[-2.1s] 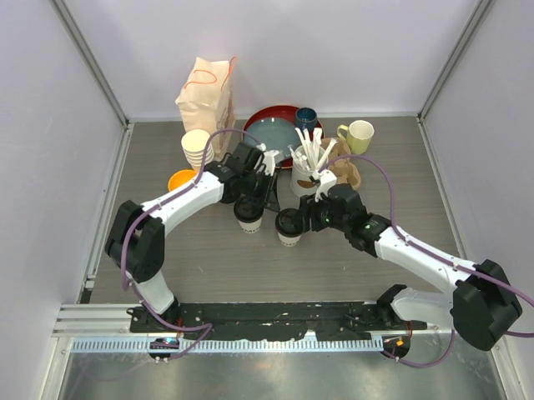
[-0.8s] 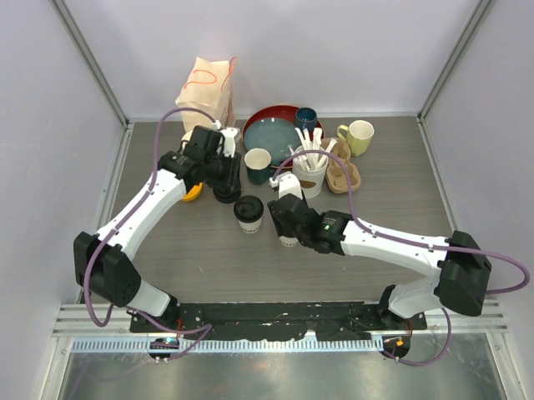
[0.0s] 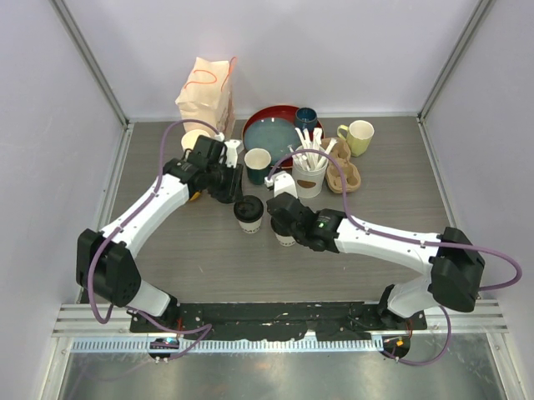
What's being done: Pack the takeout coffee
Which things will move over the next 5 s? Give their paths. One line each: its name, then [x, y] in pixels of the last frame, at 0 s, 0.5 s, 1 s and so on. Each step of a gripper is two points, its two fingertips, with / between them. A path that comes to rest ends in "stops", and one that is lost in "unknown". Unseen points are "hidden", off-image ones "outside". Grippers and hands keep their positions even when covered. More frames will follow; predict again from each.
white coffee cup with black lid: [249, 214] [249, 214] [249, 214] [249, 214] [249, 214] [248, 209] [246, 202] stops
white coffee cup with black lid: [286, 227] [286, 227] [286, 227] [286, 227] [286, 224] [282, 212] [281, 200] stops
robot's left gripper: [234, 197]/[242, 198] [236, 200]/[243, 201] [237, 199]/[243, 201] [233, 197]/[240, 198] [229, 195]/[236, 196] [227, 194]/[233, 195] [226, 192]/[232, 193] [223, 186]/[230, 188] [221, 168]/[229, 170] [204, 97]/[223, 103] [210, 100]/[223, 105]
robot's right gripper: [278, 218]/[286, 214] [278, 218]/[287, 213] [273, 218]/[279, 212] [281, 259]/[281, 258] [297, 250]/[297, 249] [290, 231]/[290, 231] [290, 218]/[290, 217] [288, 216]/[289, 214] [279, 218]/[285, 206] [281, 222]/[292, 204] [289, 223]/[301, 205]

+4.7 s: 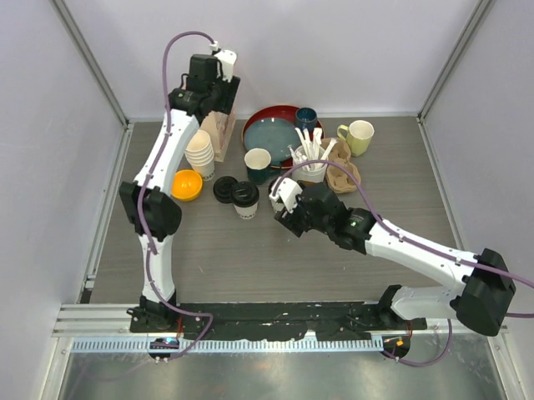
paper bag with orange handles: [208, 107] [199, 104] [173, 56] [199, 78] [190, 151] [178, 225] [178, 232] [185, 222] stops
brown cardboard cup carrier: [340, 164] [340, 164] [340, 164] [340, 164] [340, 164] [340, 164] [340, 164] [341, 165] [343, 168] [346, 172] [347, 179]
brown cardboard cup carrier: [340, 167] [340, 167] [340, 167] [340, 167] [340, 167] [340, 167] [340, 167] [341, 168] [343, 170] [346, 173] [347, 181]
robot's left gripper: [209, 96]/[228, 102] [216, 103]/[216, 103] [190, 60]/[190, 60] [194, 96]/[194, 96] [166, 182]/[166, 182] [181, 222]/[181, 222] [186, 227]/[186, 227] [178, 218]/[192, 231] [168, 208]/[185, 221] stops
robot's right gripper: [286, 220]/[297, 202] [291, 222]/[303, 205] [295, 215]/[310, 199] [320, 189]/[343, 181] [323, 181]/[347, 174] [321, 181]/[347, 174] [343, 167]/[367, 168] [331, 173]/[347, 172] [329, 181]/[338, 181] [338, 192]/[346, 192] [338, 196]/[347, 196]

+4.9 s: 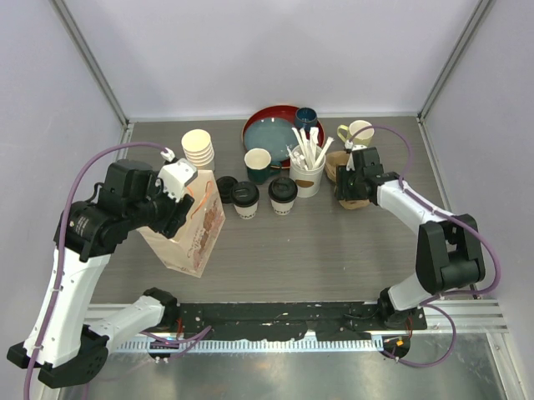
robot's right gripper: [337, 195]/[349, 195] [337, 196]/[347, 195] [339, 195]/[345, 194] [341, 192]/[343, 191] [345, 187]/[346, 187] [346, 186]/[346, 186] [349, 184]/[350, 184] [353, 183]/[353, 183] [340, 189]/[340, 189] [335, 190]/[336, 190] [344, 191]/[345, 191]

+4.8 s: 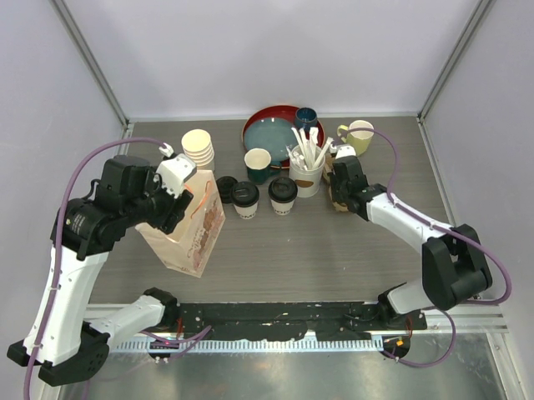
brown cardboard cup carrier: [339, 181] [343, 181] [347, 180] [347, 179] [345, 180] [344, 179] [346, 177] [348, 173] [351, 178] [349, 179] [349, 172]
brown cardboard cup carrier: [339, 182] [343, 183] [346, 183] [346, 182] [344, 182] [343, 181] [346, 178] [348, 175] [351, 180] [349, 182] [348, 175]
robot's right gripper: [339, 191]/[340, 191] [349, 188]/[350, 188] [353, 178]/[353, 178] [351, 175]/[352, 175] [343, 180]/[344, 180] [337, 190]/[344, 189] [345, 192]/[347, 192] [351, 182]/[354, 181] [349, 191]/[351, 190] [359, 175]/[361, 175] [354, 186]/[356, 185]

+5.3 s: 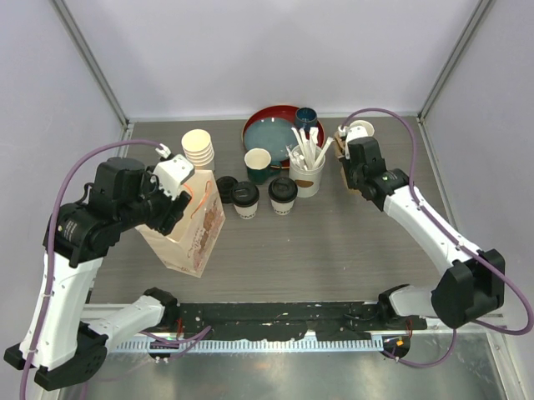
paper bag with orange handles: [184, 223] [184, 223] [184, 223] [184, 223] [184, 223] [184, 223] [184, 223] [184, 222] [183, 219] [185, 213] [184, 209]
brown cardboard cup carrier: [351, 163] [352, 173] [359, 181] [359, 165] [348, 173] [305, 191] [264, 249] stops
brown cardboard cup carrier: [351, 166] [352, 176] [359, 185] stops
robot's left gripper: [166, 200]/[183, 214] [166, 200]/[183, 214] [166, 199]/[183, 214] [166, 199]/[183, 214] [155, 187]/[177, 201] [140, 166]/[171, 177] [132, 185]/[162, 193] [139, 191]/[165, 209] [146, 196]/[165, 211] [160, 195]/[160, 195] [157, 193]/[157, 193]
robot's right gripper: [355, 175]/[357, 175] [353, 184]/[355, 183] [359, 190]/[361, 189] [363, 178]/[365, 177] [343, 193]/[346, 192] [320, 213]/[322, 211] [289, 261]/[289, 259] [288, 261]/[287, 259] [287, 262]/[286, 257] [288, 267]/[286, 252] [252, 243]/[268, 220]

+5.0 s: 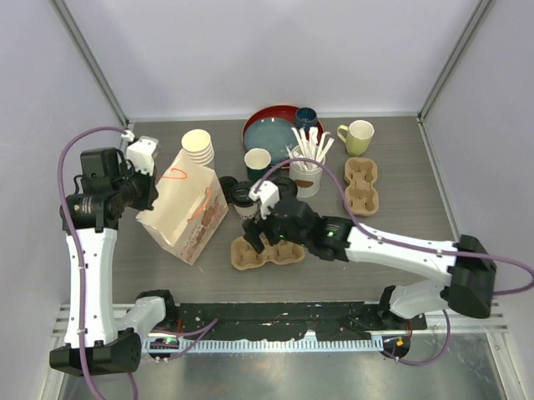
paper bag with orange handles: [184, 208] [181, 214] [179, 216] [185, 223] [201, 230] [205, 237] [210, 245] [210, 245] [210, 243] [210, 242] [209, 238]
brown cardboard cup carrier: [267, 251] [267, 251] [267, 249] [273, 235] [285, 182] [252, 207] [216, 234] [214, 234] [213, 232] [213, 228] [211, 217]
robot's left gripper: [157, 193]/[157, 193] [156, 200]/[156, 200] [155, 202]/[155, 202] [164, 213]/[165, 213] [178, 216]/[178, 216] [185, 222]/[185, 222] [189, 221]/[189, 221] [188, 220]/[188, 220] [188, 220]/[188, 220] [188, 219]/[188, 220] [188, 213]/[188, 213]
robot's right gripper: [245, 238]/[264, 218] [253, 251]/[275, 239] [259, 253]/[272, 246] [272, 241]/[282, 236] [290, 181]/[302, 176] [208, 193]/[216, 181] [195, 207]/[201, 195] [196, 207]/[210, 177] [211, 227]/[221, 202] [212, 221]/[216, 211] [208, 204]/[213, 195]

